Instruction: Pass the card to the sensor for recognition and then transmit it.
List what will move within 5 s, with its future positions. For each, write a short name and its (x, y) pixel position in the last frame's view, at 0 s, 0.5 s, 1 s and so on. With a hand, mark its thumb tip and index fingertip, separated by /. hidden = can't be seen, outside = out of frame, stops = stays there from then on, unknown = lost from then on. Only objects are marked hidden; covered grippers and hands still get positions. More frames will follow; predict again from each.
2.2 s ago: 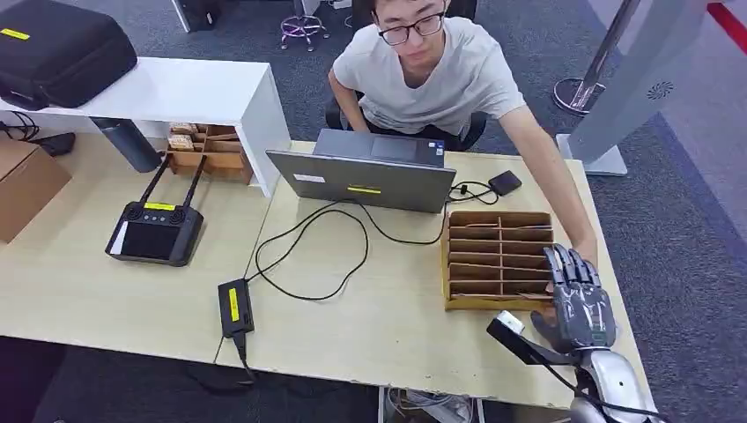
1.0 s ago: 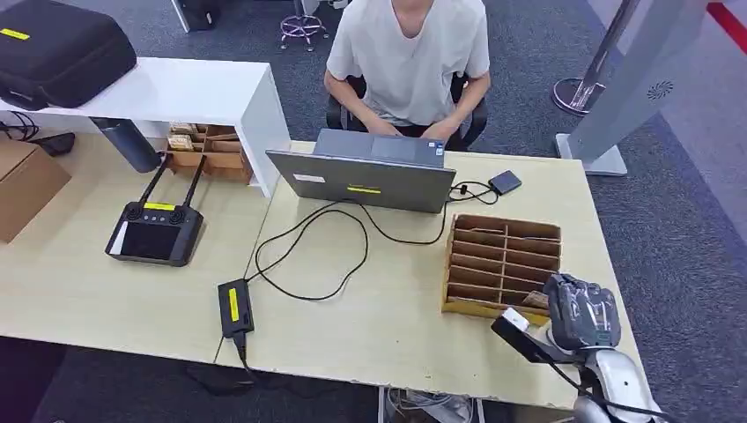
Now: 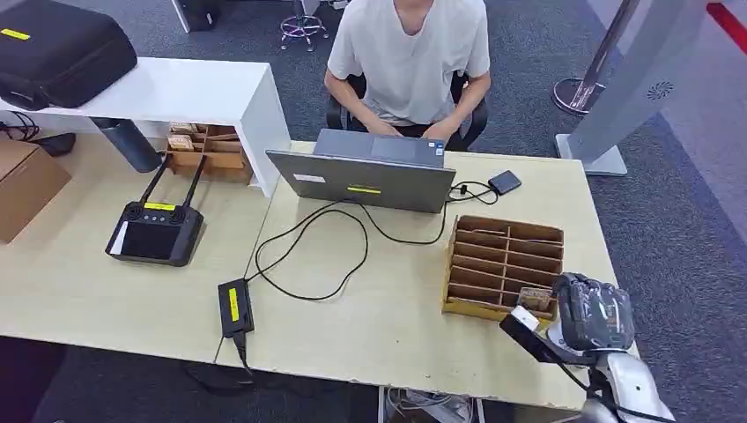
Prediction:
small tan card: (533, 299) (533, 299) (533, 299) (530, 304) (518, 319) (527, 292) (529, 287) (528, 289) (531, 297) stops
wooden slotted organizer: (503, 271) (503, 271) (503, 271) (502, 275) (496, 284) (494, 266) stops
gray robot hand: (558, 296)/(554, 285) (587, 235)/(580, 221) (582, 233)/(581, 207) (570, 249)/(591, 176) (571, 259)/(589, 183) (571, 269)/(588, 192) (563, 276)/(577, 201) (554, 284)/(563, 209) (553, 284)/(561, 210) (554, 287)/(561, 212) (554, 294)/(556, 221)
human hand on the left: (393, 126)/(400, 137) (393, 126)/(400, 137) (393, 127)/(400, 137) (388, 128)/(395, 137) (375, 131)/(379, 140) (370, 130)/(375, 140) (370, 130)/(375, 140) (370, 131)/(375, 140) (370, 131)/(375, 140) (373, 130)/(378, 140) (386, 128)/(393, 137)
human hand on the right: (426, 131)/(421, 139) (437, 129)/(432, 137) (493, 134)/(487, 147) (547, 207)/(543, 225) (560, 251)/(564, 279) (541, 225)/(550, 249) (543, 267)/(552, 293) (544, 283)/(552, 307) (537, 290)/(550, 313) (531, 266)/(535, 289) (464, 130)/(455, 142)

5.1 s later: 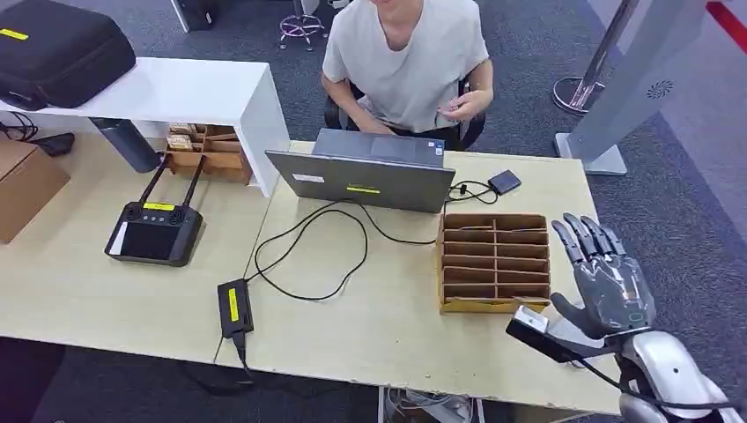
gray robot hand: (554, 296)/(556, 223) (547, 339)/(544, 263) (537, 345)/(543, 271) (529, 337)/(553, 270) (534, 336)/(562, 272) (536, 327)/(567, 264) (525, 314)/(555, 250) (521, 312)/(540, 247) (527, 312)/(527, 253) (531, 308)/(531, 265) (536, 305)/(536, 276)
human hand on the right: (451, 103)/(439, 112) (414, 130)/(407, 137) stops

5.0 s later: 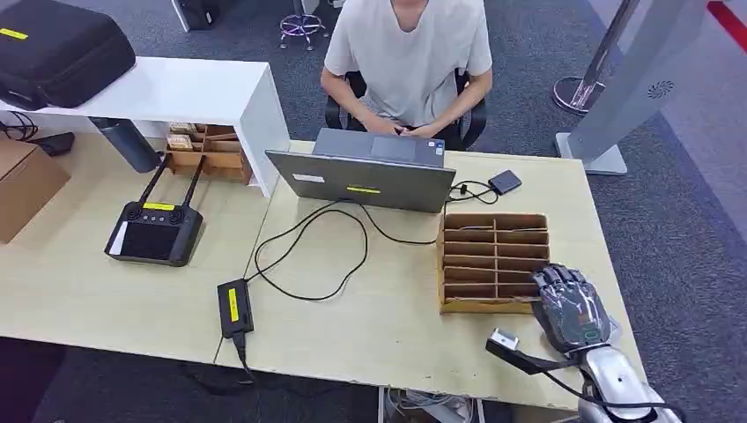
small tan card: (531, 300) (532, 294) (532, 294) (567, 203) (575, 141) (544, 121) (513, 102) (495, 90) hidden hidden hidden
gray robot hand: (536, 305)/(536, 276) (538, 298)/(535, 283) (538, 298)/(535, 282) (580, 204)/(575, 183) (601, 143)/(597, 111) (590, 134)/(588, 79) (580, 124)/(579, 47) (574, 118)/(574, 28) outside outside outside
human hand on the right: (411, 130)/(403, 136) (411, 130)/(403, 136) (420, 130)/(414, 138) (479, 134)/(489, 155) (510, 131)/(528, 158) (497, 118)/(514, 139) (485, 104)/(501, 119) (466, 99)/(480, 111) (437, 107)/(447, 119) (408, 115)/(415, 128) (395, 122)/(408, 143)

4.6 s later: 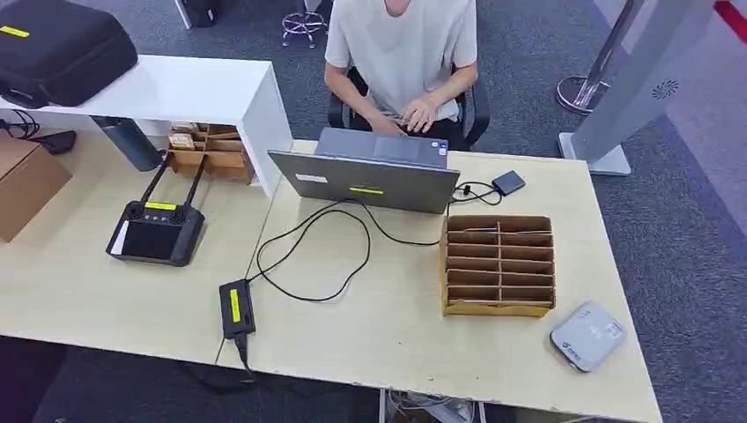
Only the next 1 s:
human hand on the right: (403, 117)/(409, 130) (393, 124)/(407, 146) (389, 126)/(400, 146)

